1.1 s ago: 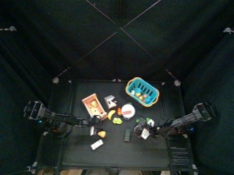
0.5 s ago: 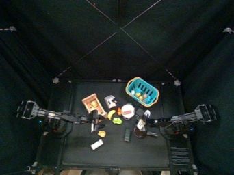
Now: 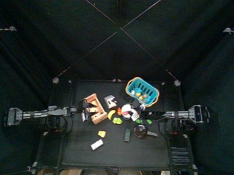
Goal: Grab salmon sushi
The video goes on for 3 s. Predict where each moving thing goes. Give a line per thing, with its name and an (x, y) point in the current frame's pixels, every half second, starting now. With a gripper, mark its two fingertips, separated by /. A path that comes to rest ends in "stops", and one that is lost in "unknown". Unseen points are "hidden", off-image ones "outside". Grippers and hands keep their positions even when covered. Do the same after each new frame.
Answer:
right gripper: (122, 113)/(128, 106) (122, 114)/(125, 107) (122, 114)/(121, 108) (122, 115)/(118, 109) stops

